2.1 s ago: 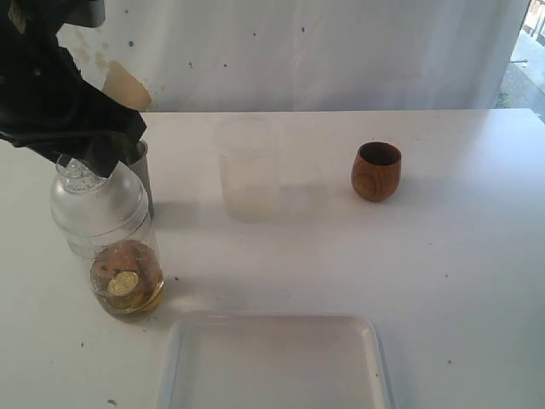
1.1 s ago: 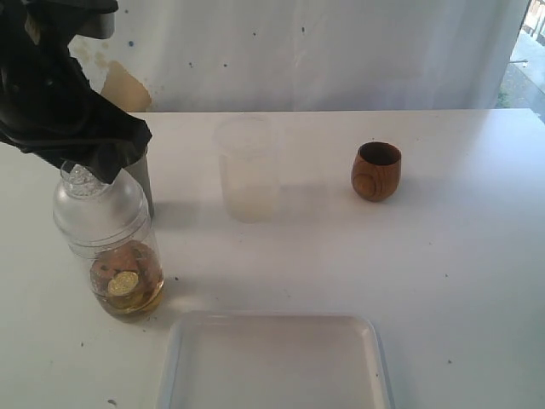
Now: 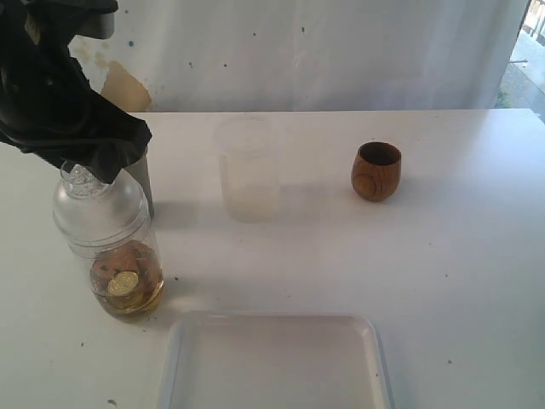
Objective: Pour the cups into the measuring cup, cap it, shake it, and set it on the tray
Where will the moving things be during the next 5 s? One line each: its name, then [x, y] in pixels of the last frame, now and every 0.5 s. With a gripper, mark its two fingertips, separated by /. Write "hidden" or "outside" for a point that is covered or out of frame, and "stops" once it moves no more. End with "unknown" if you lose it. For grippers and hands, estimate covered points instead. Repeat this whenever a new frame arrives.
robot's left gripper: [75, 162]/[116, 174] [63, 155]/[111, 171] [74, 145]/[117, 160] [98, 126]/[98, 126] [92, 136]/[92, 136] [125, 149]/[125, 149] [78, 155]/[78, 155] [103, 158]/[103, 158] [104, 165]/[104, 165] [98, 186]/[98, 186] [101, 183]/[101, 183]

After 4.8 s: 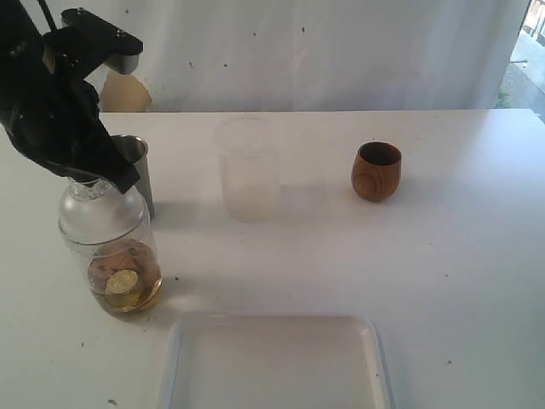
robot's left gripper: [100, 185]/[100, 185] [111, 167]/[111, 167] [103, 104]/[103, 104] [48, 89]/[137, 127] [42, 172]/[126, 203] [6, 237]/[92, 262] [30, 262]/[110, 292] [72, 258]/[147, 286] [85, 245]/[159, 268] [93, 230]/[166, 249] [95, 231]/[167, 250]

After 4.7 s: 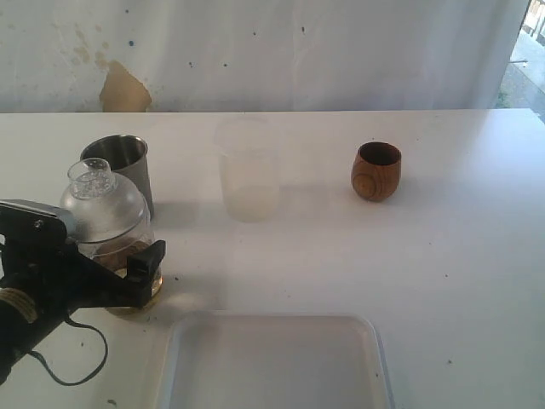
clear lidded measuring shaker: [111, 239] [115, 235] [122, 230] [129, 211] [185, 188] [181, 175] [164, 161] [139, 121] [146, 60] [167, 44] [176, 57]
robot's left gripper: [90, 230]/[163, 247] [94, 229]/[167, 248] [111, 232]/[178, 246] [117, 225]/[176, 240] [174, 187]/[226, 214] [151, 146]/[207, 175] [152, 165]/[210, 195] [147, 160]/[206, 189] outside/[185, 50] [137, 20]/[179, 69] [157, 34]/[185, 88]

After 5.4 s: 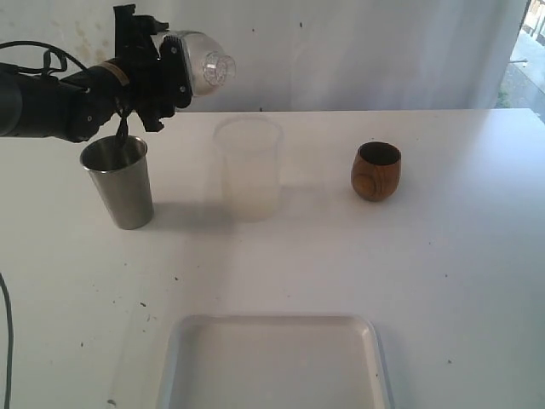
clear lidded measuring shaker: [181, 66] [181, 71] [182, 76] [187, 74] [192, 73] [191, 77] [191, 68] [193, 65] [194, 59] stops
robot's left gripper: [165, 26]/[178, 84] [170, 31]/[174, 88] [175, 36]/[176, 92] [182, 32]/[180, 88] [192, 30]/[182, 84] [195, 44]/[185, 95] [197, 31]/[185, 82] [200, 28]/[183, 77] [199, 20]/[184, 69] stops

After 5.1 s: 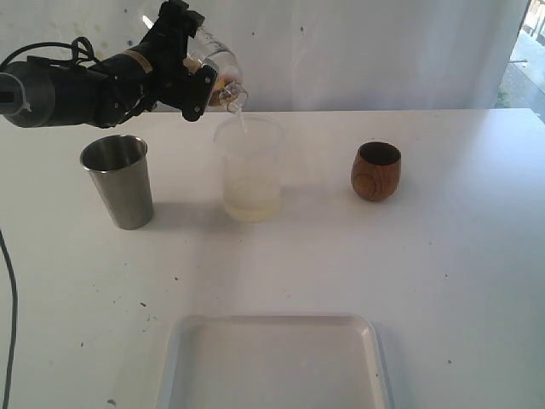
clear lidded measuring shaker: [194, 56] [194, 56] [194, 55] [194, 55] [195, 55] [202, 50] [214, 48] [225, 47] [233, 46] stops
robot's left gripper: [199, 17]/[184, 67] [199, 17]/[184, 67] [199, 17]/[184, 67] [199, 15]/[184, 65] [199, 15]/[184, 65] [208, 12]/[189, 58] [224, 10]/[199, 50] [244, 8]/[211, 33] [259, 12]/[223, 26] [262, 10]/[226, 22] [262, 10]/[226, 22]

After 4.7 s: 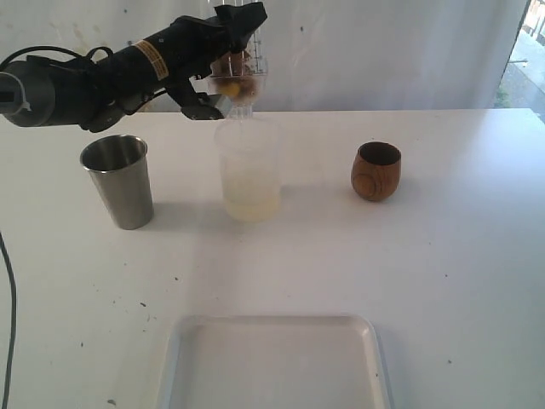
clear lidded measuring shaker: [236, 47] [236, 47] [236, 47] [236, 47] [236, 47] [236, 47] [236, 47] [235, 41] [225, 18] [213, 2] hidden
robot's left gripper: [262, 10]/[226, 22] [262, 10]/[226, 22] [262, 10]/[226, 22] [262, 10]/[226, 22] [262, 10]/[226, 22] [262, 10]/[226, 22] [262, 10]/[225, 22] [262, 8]/[227, 22] outside outside outside

